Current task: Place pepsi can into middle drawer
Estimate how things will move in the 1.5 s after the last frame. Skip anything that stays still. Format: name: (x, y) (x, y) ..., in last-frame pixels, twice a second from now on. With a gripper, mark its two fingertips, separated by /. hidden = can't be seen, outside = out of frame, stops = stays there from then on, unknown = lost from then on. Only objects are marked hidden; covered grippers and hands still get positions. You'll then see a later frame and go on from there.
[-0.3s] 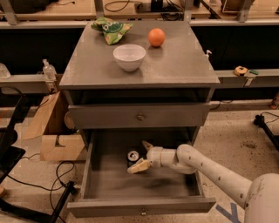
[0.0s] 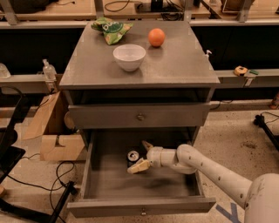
robot gripper: (128, 171)/(143, 142) (129, 172)/(143, 142) (130, 178)/(144, 145) (130, 185)/(143, 142)

